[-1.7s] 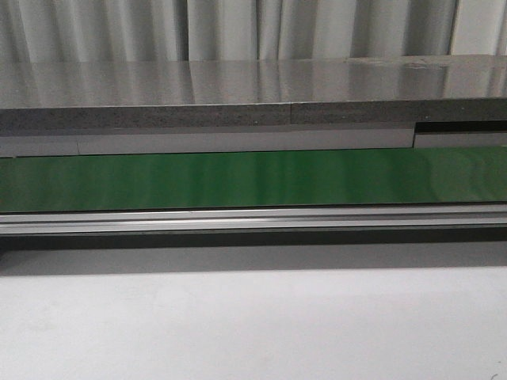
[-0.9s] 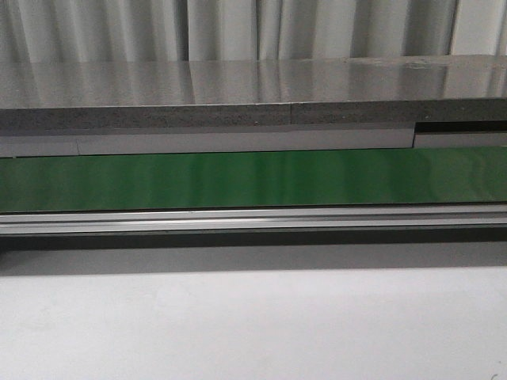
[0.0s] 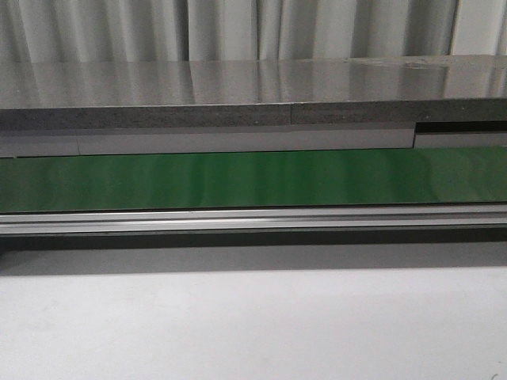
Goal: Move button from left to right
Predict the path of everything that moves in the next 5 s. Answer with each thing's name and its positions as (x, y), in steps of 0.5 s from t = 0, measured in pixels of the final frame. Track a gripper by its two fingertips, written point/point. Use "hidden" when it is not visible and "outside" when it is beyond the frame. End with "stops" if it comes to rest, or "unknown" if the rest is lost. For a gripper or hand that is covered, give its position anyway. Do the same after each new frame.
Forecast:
black push button with yellow cap: hidden hidden hidden hidden (2, 161) (11, 166) (32, 168) (56, 168) (79, 168) (103, 167) (130, 167)
robot's left gripper: outside outside outside/(6, 194) outside/(16, 201) outside/(30, 174) outside/(37, 91) outside outside outside outside outside

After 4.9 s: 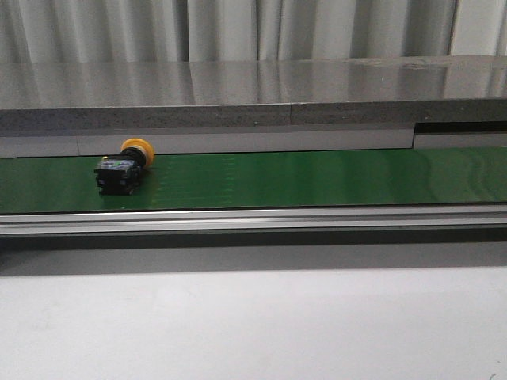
black push button with yellow cap: (125, 167) (151, 166) (177, 165) (203, 165) (228, 164) (253, 164) (280, 163) (310, 163) (340, 162) (365, 162) (381, 162)
robot's right gripper: outside outside outside outside outside outside outside (500, 78)/outside (379, 102)/(440, 109) (352, 141)/(408, 144) (354, 176)/(406, 175)

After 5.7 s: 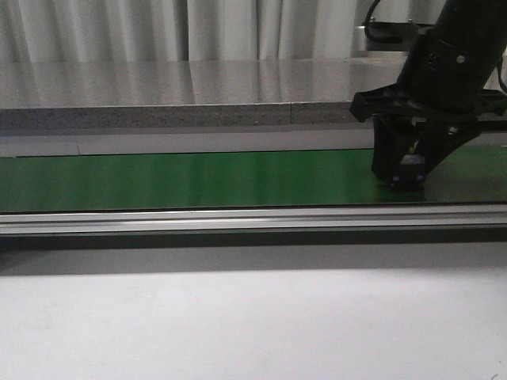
black push button with yellow cap: (402, 162) (488, 101) hidden hidden hidden hidden hidden hidden hidden hidden hidden
robot's right gripper: (376, 178)/(410, 176) (465, 98)/(503, 94) outside outside outside outside outside outside outside outside outside

